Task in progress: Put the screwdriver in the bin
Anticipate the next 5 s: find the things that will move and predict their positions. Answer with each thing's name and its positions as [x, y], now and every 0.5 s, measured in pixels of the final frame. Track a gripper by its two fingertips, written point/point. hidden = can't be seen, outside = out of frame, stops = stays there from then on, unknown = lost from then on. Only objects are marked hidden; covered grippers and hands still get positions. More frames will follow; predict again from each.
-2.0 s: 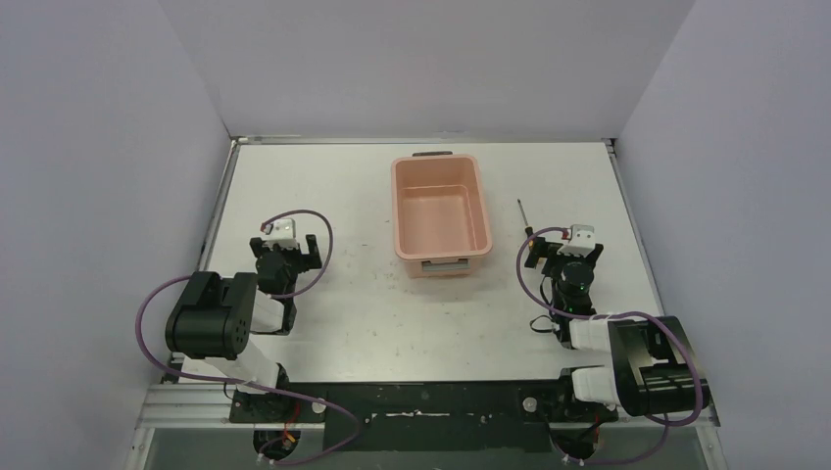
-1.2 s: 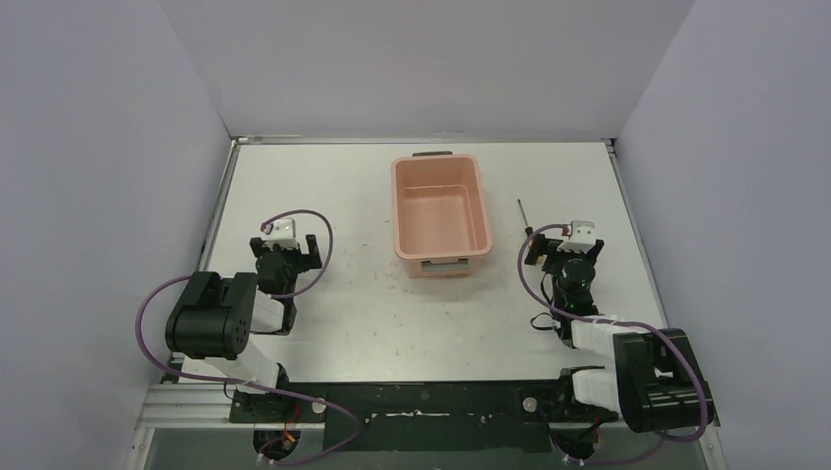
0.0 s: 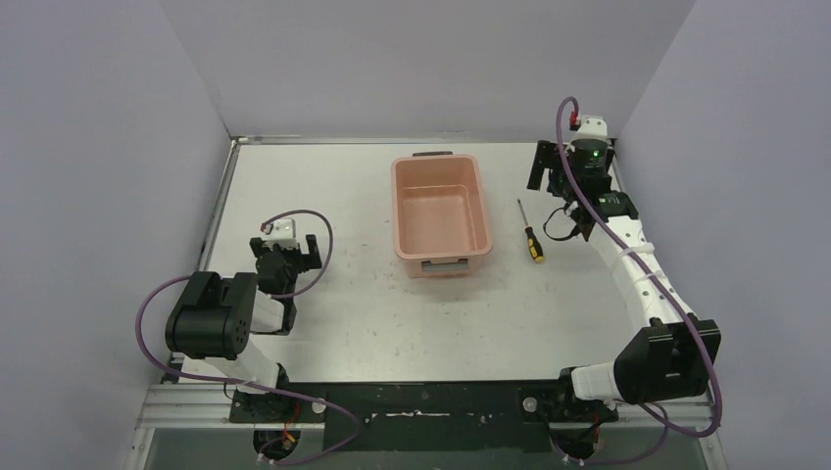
black and yellow screwdriver: [530, 231] [530, 231] [530, 231] [530, 231] [531, 230] [535, 226] [544, 203] [545, 185] [470, 187] [446, 197] [440, 215]
right gripper: [534, 188]/[596, 191] [526, 202]/[584, 204] [519, 221]/[568, 222] [520, 236]/[551, 236] [526, 238]/[541, 238] [532, 235]/[545, 235] [540, 217]/[553, 217] [540, 203]/[554, 203] [468, 205]/[482, 203] [445, 216]/[460, 212] [440, 233]/[454, 230]

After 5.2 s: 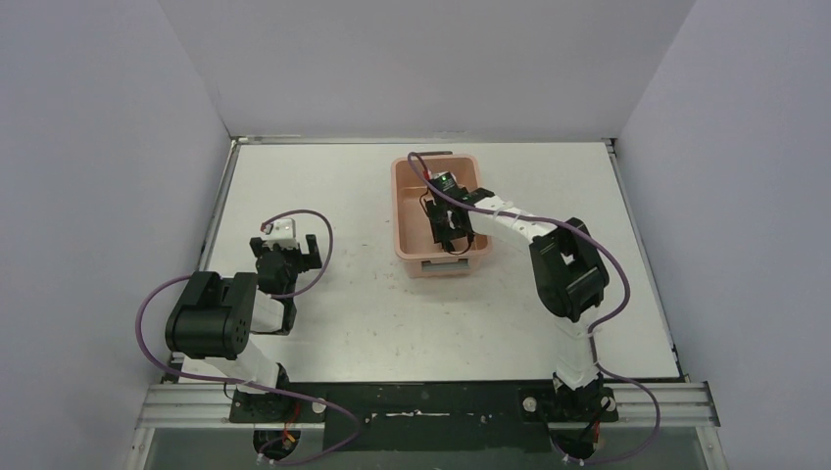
right gripper: [439, 240]/[453, 236] [429, 243]/[470, 237] [431, 229]/[481, 223] [439, 210]/[493, 206] [471, 198]/[528, 196] [524, 196]/[583, 197] [533, 194]/[593, 196] stops

